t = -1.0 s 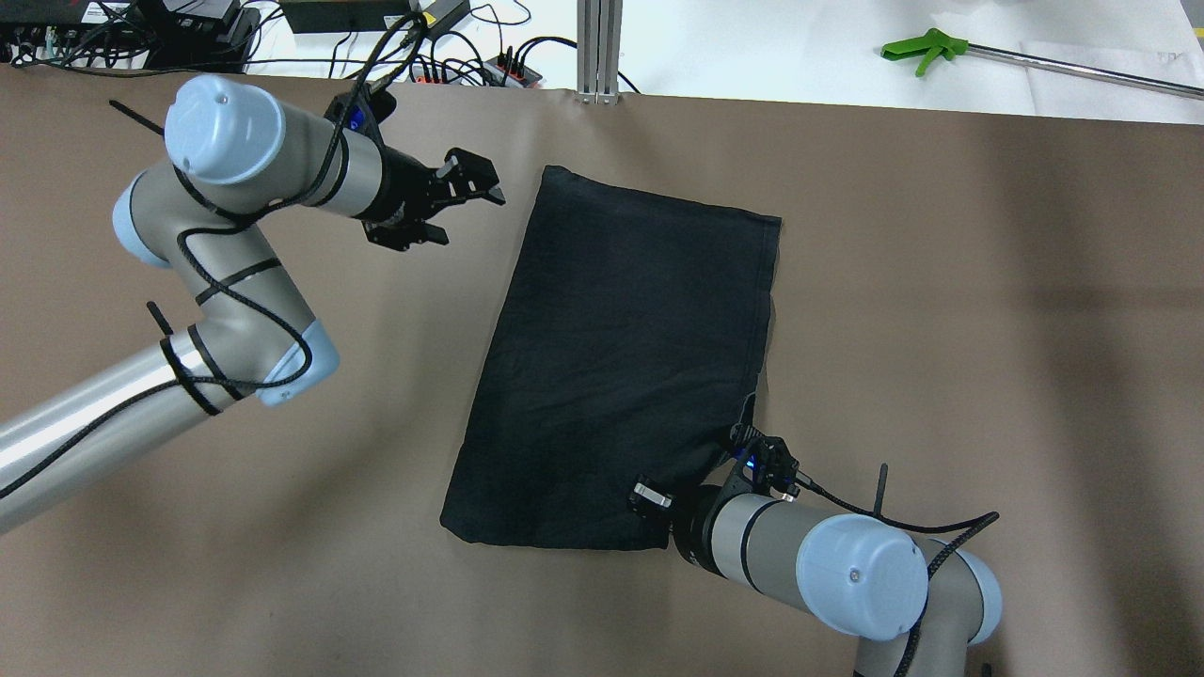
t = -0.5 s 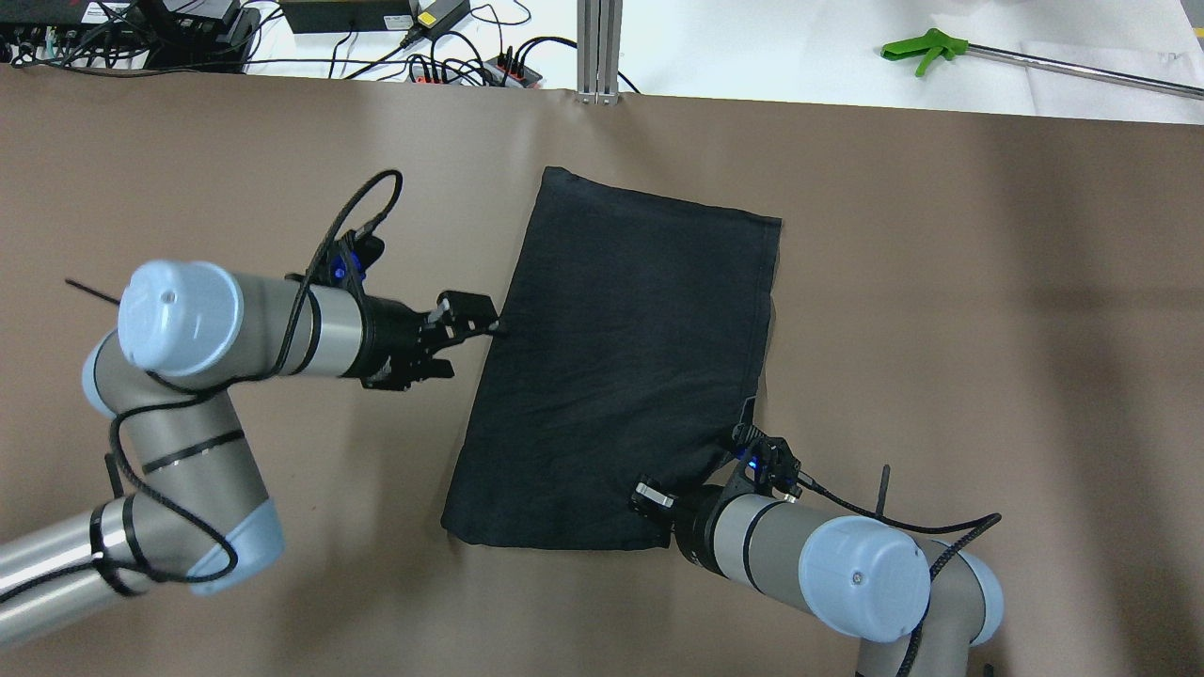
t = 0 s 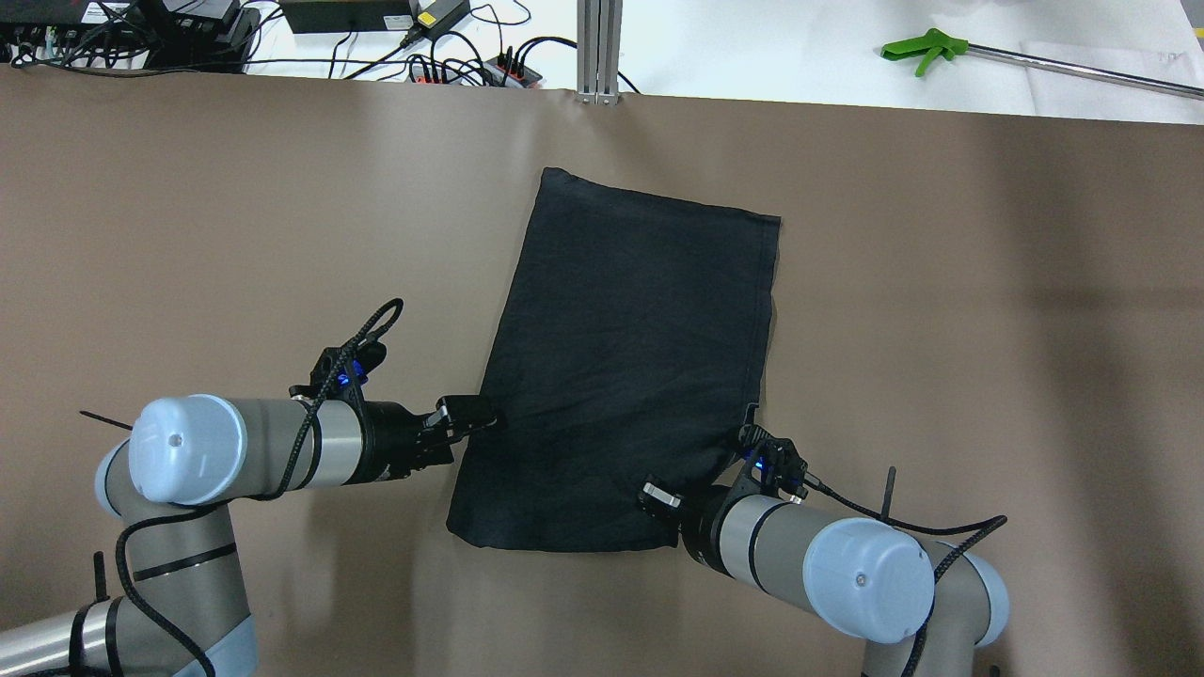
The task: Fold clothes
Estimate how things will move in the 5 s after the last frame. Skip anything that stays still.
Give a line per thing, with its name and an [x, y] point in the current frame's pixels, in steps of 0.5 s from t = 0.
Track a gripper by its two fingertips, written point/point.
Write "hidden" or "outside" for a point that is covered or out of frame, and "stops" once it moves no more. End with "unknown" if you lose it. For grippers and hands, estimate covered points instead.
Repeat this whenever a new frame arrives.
black folded garment: [621, 365] [621, 365] [621, 365] [621, 365] [623, 365] [626, 368] [630, 374] [636, 445] [638, 465] [637, 418] [635, 377]
robot's left gripper: [456, 453]/[505, 422] [458, 500]/[510, 473] [446, 516]/[499, 491] [453, 537]/[505, 514] [474, 536]/[502, 525] [487, 503]/[489, 502] [508, 500]/[510, 499] [503, 575]/[505, 575] [513, 571]/[515, 570] [525, 377]/[527, 376] [527, 280]/[529, 279]
robot's right gripper: [642, 499]/[647, 503] [645, 497]/[650, 500] [647, 494]/[652, 497] [647, 492]/[652, 495] [651, 491]/[655, 495] [652, 492]/[657, 495] [659, 509]/[664, 512] [667, 602]/[672, 605] [664, 595]/[669, 598] [687, 462]/[692, 465] [695, 368]/[699, 371]

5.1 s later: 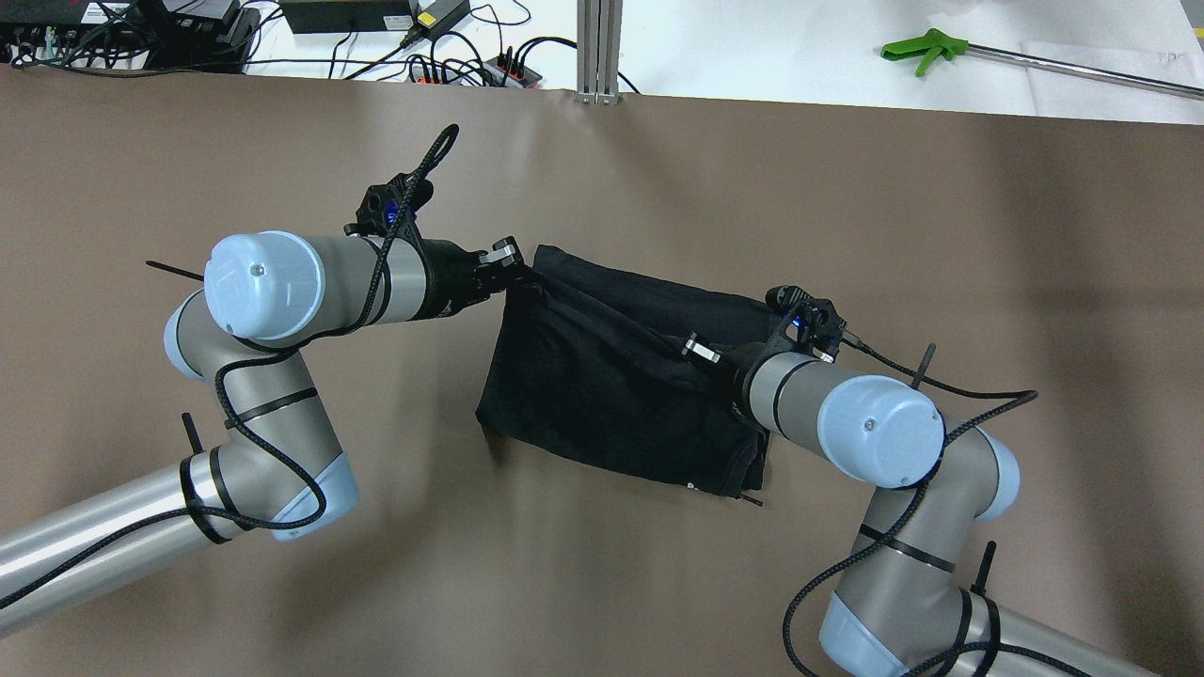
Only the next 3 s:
robot's left gripper: [528, 276]/[530, 275] [546, 266]/[549, 264] [513, 246]/[552, 219] [431, 189]/[482, 153] [290, 129]/[349, 110] [146, 122]/[211, 113] outside
robot's right gripper: [692, 355]/[697, 358] [694, 337]/[699, 340] [687, 316]/[733, 343] [685, 317]/[741, 347] [763, 301]/[828, 314] [953, 270]/[1019, 243] [1072, 259]/[1138, 218]

